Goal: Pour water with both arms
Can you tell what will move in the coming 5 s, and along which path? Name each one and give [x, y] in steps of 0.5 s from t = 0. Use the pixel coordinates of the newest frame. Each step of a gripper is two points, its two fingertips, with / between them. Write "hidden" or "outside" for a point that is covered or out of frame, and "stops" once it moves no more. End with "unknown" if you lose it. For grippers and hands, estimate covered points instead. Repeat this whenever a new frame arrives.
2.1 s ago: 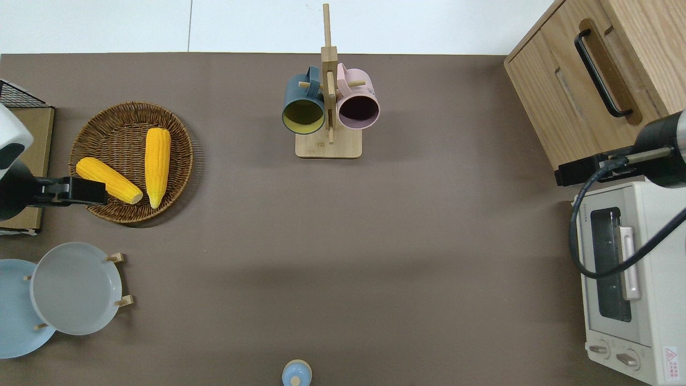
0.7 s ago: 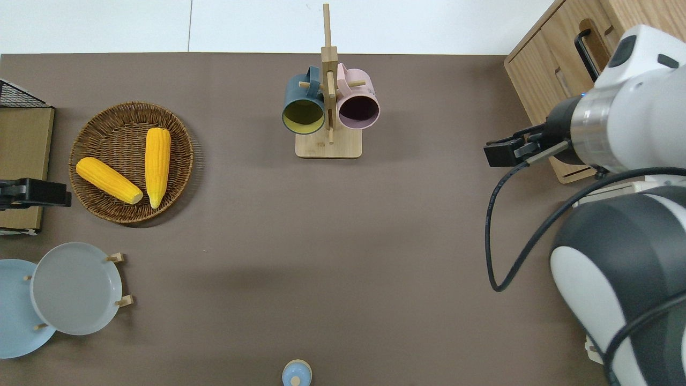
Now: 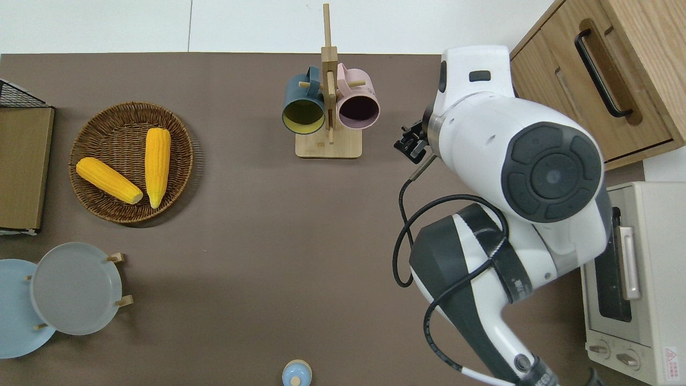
right gripper: [403, 135]/[413, 151] [389, 131]/[401, 147] [378, 125]/[393, 137] [366, 116]/[385, 123] [358, 114]/[378, 119] [361, 113]/[381, 117] [362, 112]/[379, 116] [364, 112]/[377, 115] stops

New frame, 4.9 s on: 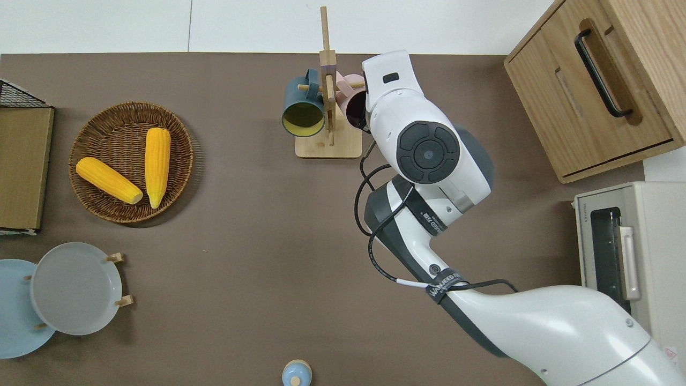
pink mug: [358, 102] [359, 101] [360, 99] [364, 97] [367, 97] [367, 97] [367, 97] [369, 98] [384, 92] [406, 87] [428, 97]
right gripper: [369, 110]/[376, 112] [370, 109]/[377, 111] [372, 107]/[379, 109] [376, 106]/[384, 107] [379, 105]/[386, 106] [379, 105]/[387, 106] [380, 105]/[388, 106] [383, 105]/[390, 106] [399, 101]/[406, 102] [422, 96]/[430, 99] [444, 106]/[452, 108]

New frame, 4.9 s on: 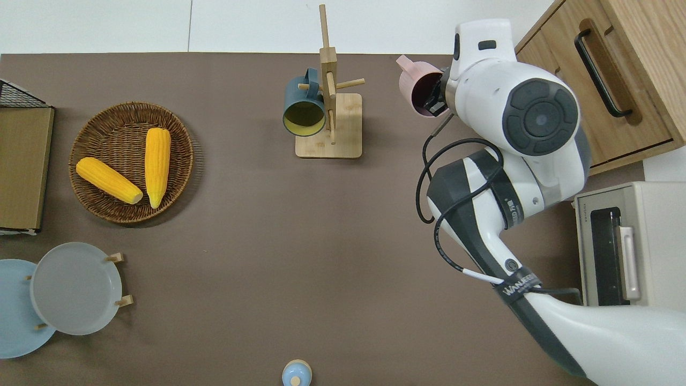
pink mug: [421, 87] [446, 126] [442, 162] [397, 189] [340, 210] [289, 215] [268, 207] [250, 206] [237, 212] stops
clear bottle with metal rim: hidden hidden hidden [12, 209] [44, 246] [80, 279] [94, 288] [96, 289] stops
left gripper: outside outside outside outside [36, 227]/[40, 259] [74, 262]/[82, 293] [88, 271]/[97, 301] [91, 271]/[100, 302] stops
right gripper: [437, 96]/[445, 99] [464, 134]/[472, 136] [462, 169]/[471, 169] [418, 196]/[426, 196] [358, 215]/[367, 215] [305, 218]/[313, 218] [283, 210]/[291, 210] [264, 209]/[272, 209] [251, 215]/[258, 215] [247, 219]/[256, 219] [244, 217]/[258, 217]

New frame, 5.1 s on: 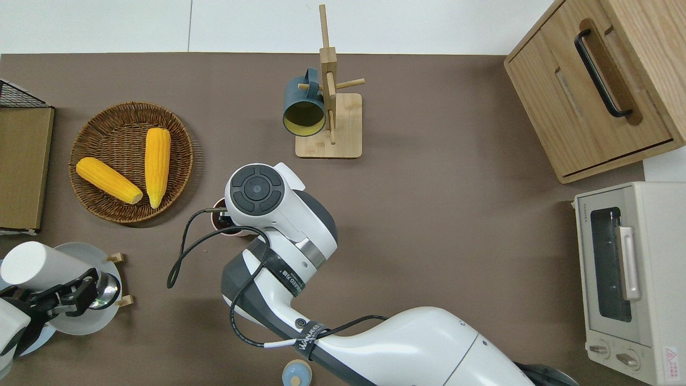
clear bottle with metal rim: [101, 291] [121, 290] [128, 290] [142, 291] [162, 291] [183, 293] [205, 294] [211, 292] [220, 281] [222, 278] [222, 276]
left gripper: [96, 273]/[105, 303] [118, 272]/[126, 301] [125, 273]/[134, 302] [139, 274]/[149, 302] [161, 275]/[171, 302] [183, 277]/[194, 302] [206, 278]/[218, 301] [214, 276]/[226, 297] [224, 266]/[235, 284] [233, 262]/[240, 271] [238, 260]/[242, 268]
right gripper: [243, 217]/[258, 217] [241, 216]/[260, 216] [241, 212]/[261, 212] [270, 186]/[290, 189] [343, 176]/[358, 183] [425, 172]/[435, 182] [508, 167]/[512, 180] [546, 195]/[551, 209] [560, 194]/[563, 208] stops

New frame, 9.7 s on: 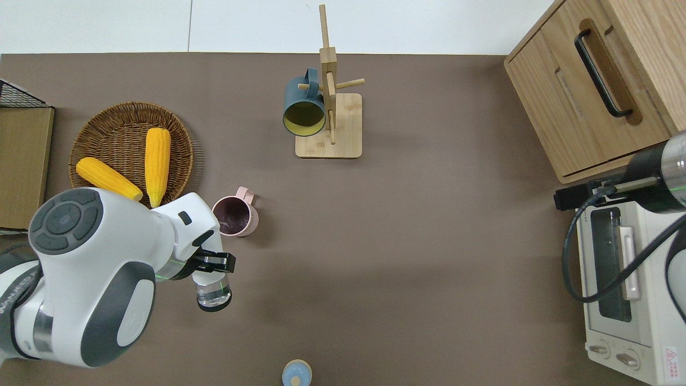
clear bottle with metal rim: [211, 282] [212, 284] [202, 277] [166, 246] [118, 207] [58, 175] hidden hidden hidden hidden hidden
left gripper: [229, 257]/[234, 269] [221, 264]/[229, 280] [203, 259]/[214, 279] [164, 229]/[173, 254] [112, 189]/[119, 217] [49, 156]/[54, 186] outside outside outside outside outside

